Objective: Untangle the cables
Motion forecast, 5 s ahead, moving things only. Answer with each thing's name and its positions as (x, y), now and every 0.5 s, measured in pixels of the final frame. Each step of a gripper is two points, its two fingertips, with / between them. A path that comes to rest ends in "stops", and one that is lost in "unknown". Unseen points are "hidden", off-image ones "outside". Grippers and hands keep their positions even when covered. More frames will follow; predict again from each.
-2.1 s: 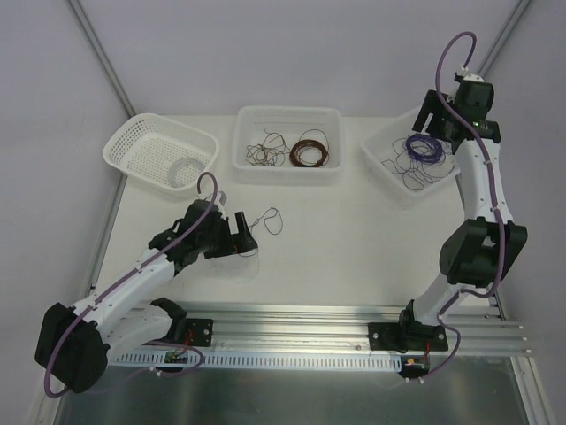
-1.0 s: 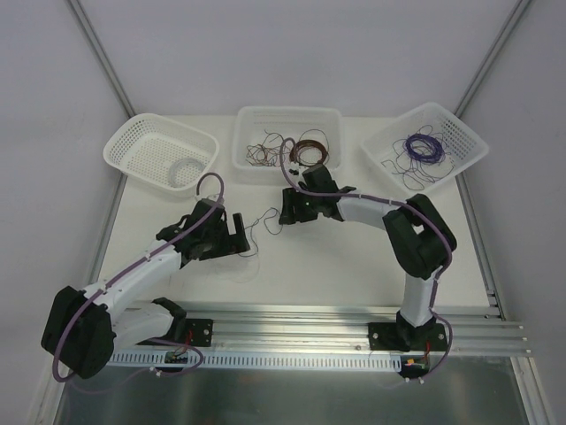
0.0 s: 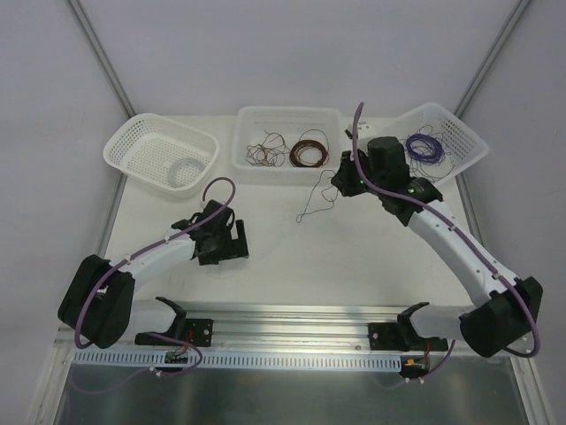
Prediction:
thin purple cable: (320, 196) (361, 170) (402, 144) (432, 127) (412, 156) stops
thin white cable: (252, 258) (264, 251) (276, 245) (276, 245) (276, 245) (276, 245) (276, 245) (276, 245) (276, 246) (281, 247) (302, 247)
thin white cable: (232, 264) (232, 264) (232, 264) (232, 264) (232, 264) (232, 264) (232, 264) (232, 264) (232, 264) (241, 263) (278, 263)
thin white cable: (228, 264) (228, 264) (228, 264) (228, 264) (228, 264) (228, 264) (228, 264) (228, 264) (229, 264) (238, 264) (275, 265)
robot's left gripper: (219, 261)/(247, 255) (222, 256)/(250, 250) (226, 254)/(254, 248) (235, 237)/(261, 232) (233, 240)/(259, 237) (234, 248)/(261, 244) (256, 252)/(280, 265) (251, 259)/(265, 273) (258, 270)/(263, 276) (274, 265)/(275, 265) (309, 233)/(310, 234)
robot's right gripper: (332, 180)/(332, 180) (394, 143)/(394, 143) (444, 113)/(444, 113) (462, 91)/(462, 91) (426, 134)/(441, 140) (381, 170)/(408, 176) (356, 217)/(382, 218) (357, 219)/(383, 220) (355, 223)/(380, 224) stops

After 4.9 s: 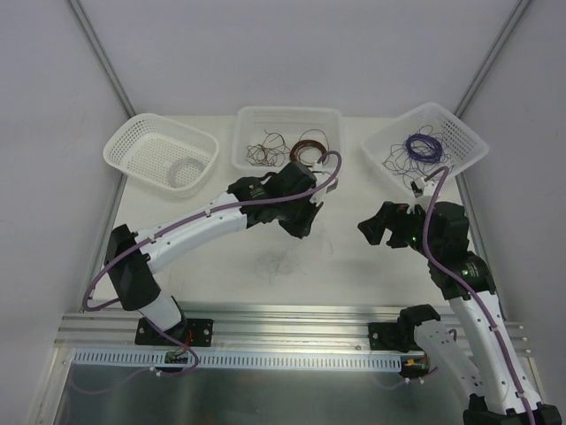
thin white cable: (305, 247) (283, 250) (277, 257) (271, 257) (259, 248) (254, 244) (250, 241) (248, 240) (239, 232) (222, 212) (190, 184)
thin white cable: (279, 262) (278, 266) (276, 267) (273, 268) (262, 261) (256, 257) (256, 256) (258, 254) (262, 249) (313, 232) (349, 238)
thin white cable: (275, 265) (278, 268) (276, 270) (273, 270) (264, 264) (257, 261) (256, 260) (260, 257) (267, 252) (322, 233) (355, 238)
robot's left gripper: (309, 233)/(310, 234) (278, 247)/(279, 248) (279, 240)/(280, 240) (270, 235)/(271, 235) (255, 216)/(256, 216) (249, 213)/(249, 213) (247, 218)/(248, 218) (241, 218)/(241, 218) (219, 205)/(220, 205) (177, 185)/(178, 185) (149, 150)/(150, 150)
robot's right gripper: (360, 224)/(385, 223) (334, 242)/(355, 241) (298, 263)/(315, 260) (289, 268)/(303, 267) (302, 272)/(302, 272) (288, 264)/(301, 261) (253, 261)/(275, 252) (267, 251)/(273, 249) (324, 242)/(324, 242) (385, 230)/(385, 230) (385, 233)/(385, 233)

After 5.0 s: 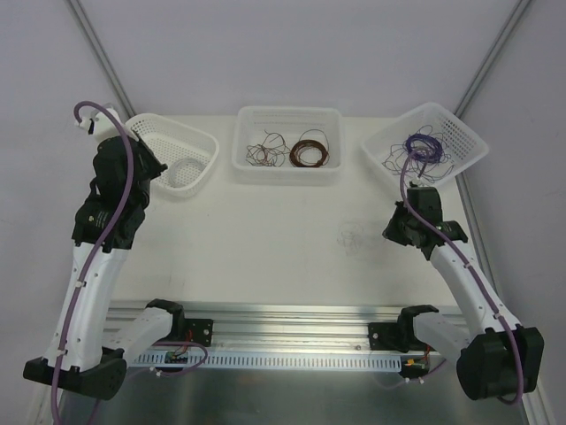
thin white cable: (187, 182) (167, 143) (160, 147) hidden hidden (161, 154) stops
thin white cable: (351, 238) (356, 240) (356, 240) (356, 241) (353, 240) (344, 232) (321, 240) (306, 251) (302, 255) (298, 250) (297, 229)
thin white cable: (357, 238) (360, 241) (361, 242) (360, 243) (356, 243) (347, 237) (321, 249) (305, 262) (301, 267) (296, 265) (296, 246)
robot's left gripper: (149, 150)/(150, 150) (149, 106)/(150, 106) (152, 113)/(153, 112) (151, 136)/(179, 126) (193, 175)/(224, 171) (231, 229)/(258, 233) (267, 230)/(292, 242) (288, 228)/(303, 251) (305, 243)/(306, 247) (302, 236)/(303, 237) (296, 214)/(296, 214)
robot's right gripper: (385, 233)/(385, 233) (351, 243)/(363, 244) (343, 243)/(370, 242) (366, 237)/(392, 242) (370, 248)/(381, 251) (353, 235)/(353, 235) (321, 231)/(321, 231) (318, 244)/(318, 244) (316, 249)/(316, 249) (313, 252)/(324, 242) (314, 252)/(334, 244)

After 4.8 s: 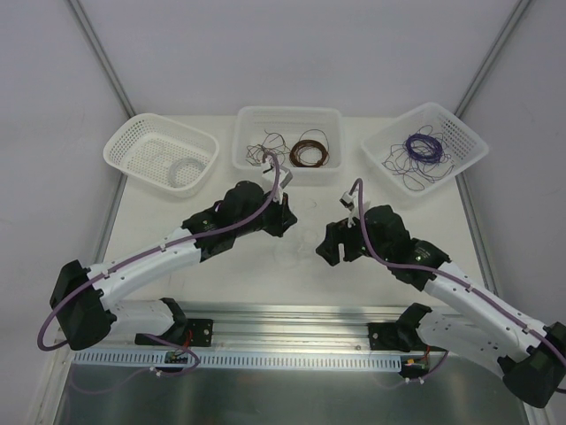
thin white cable: (296, 234) (298, 218) (299, 208) (295, 205) (257, 196) (215, 183) (181, 159) (165, 117) (150, 83) (145, 104) (146, 131)
thin white cable: (294, 251) (300, 236) (304, 226) (306, 227) (324, 230) (348, 230) (361, 237) (355, 241) (353, 243) (350, 242) (343, 241)
robot's left gripper: (296, 218)/(297, 219) (295, 205)/(296, 205) (295, 202)/(296, 202) (288, 195)/(289, 195) (230, 165)/(231, 164) (189, 155)/(190, 155) (160, 141)/(161, 141) (159, 94)/(160, 94) (129, 59)/(130, 59) (122, 75)/(123, 74) (134, 133)/(146, 126)
robot's right gripper: (317, 249)/(337, 239) (299, 247)/(320, 241) (293, 238)/(308, 234) (306, 234)/(306, 234) (346, 233)/(346, 233) (370, 241)/(370, 241) (373, 245)/(373, 245) (357, 242)/(357, 242) (351, 245)/(351, 245) (348, 242)/(348, 242) (343, 241)/(343, 241)

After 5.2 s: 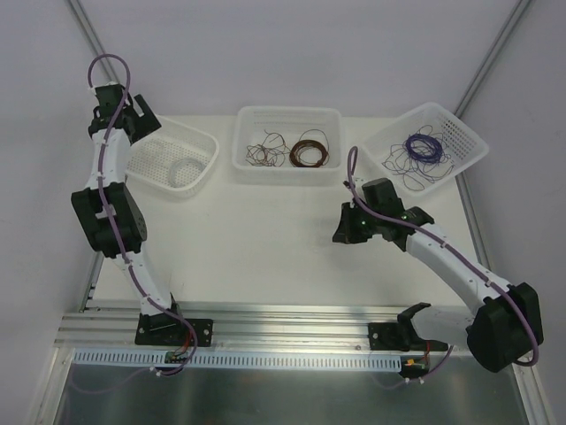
thin white cable: (338, 240) (314, 239) (317, 240) (321, 241) (324, 245) (325, 246) (324, 248) (314, 244) (273, 194) (230, 122) (180, 75)
robot's left gripper: (131, 141)/(156, 126) (178, 165)/(207, 156) (252, 234)/(277, 243) (280, 233)/(304, 240) (294, 244)/(313, 246) (302, 238)/(313, 238) (304, 236)/(304, 236) (288, 231)/(289, 231) (241, 189)/(241, 189) (213, 114)/(214, 114) (149, 59)/(150, 59)
robot's right gripper: (334, 239)/(334, 239) (305, 244)/(308, 243) (319, 249)/(329, 247) (334, 249)/(344, 248) (342, 251)/(352, 251) (340, 250)/(351, 250) (331, 251)/(342, 253) (338, 252)/(338, 252) (353, 231)/(354, 231) (344, 230)/(365, 230) (344, 236)/(371, 236)

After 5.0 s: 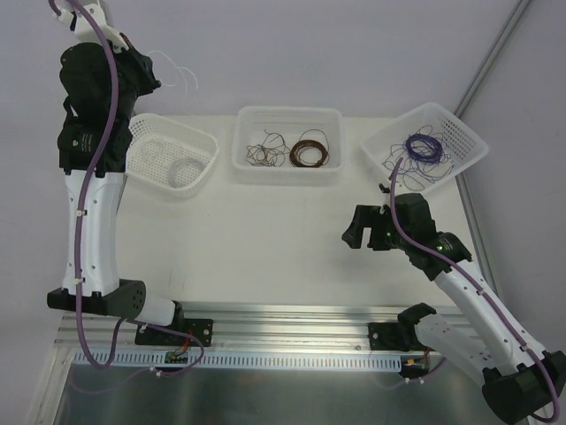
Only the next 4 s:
thin white cable: (177, 73) (159, 91) (143, 108) (138, 103) (146, 132) (155, 147) stops
robot's left gripper: (148, 58)/(149, 58) (131, 76)/(132, 76) (124, 103)/(125, 103) (111, 92)/(112, 92) (131, 122)/(138, 118) (132, 140)/(158, 124) (130, 165)/(163, 152) (141, 231)/(175, 220) (127, 252)/(162, 241)
robot's right gripper: (344, 236)/(371, 236) (343, 239)/(370, 237) (342, 239)/(369, 237) (341, 237)/(369, 235) (341, 237)/(369, 234) (354, 234)/(384, 232) (402, 223)/(440, 226) (434, 244)/(473, 250) (439, 253)/(478, 261)

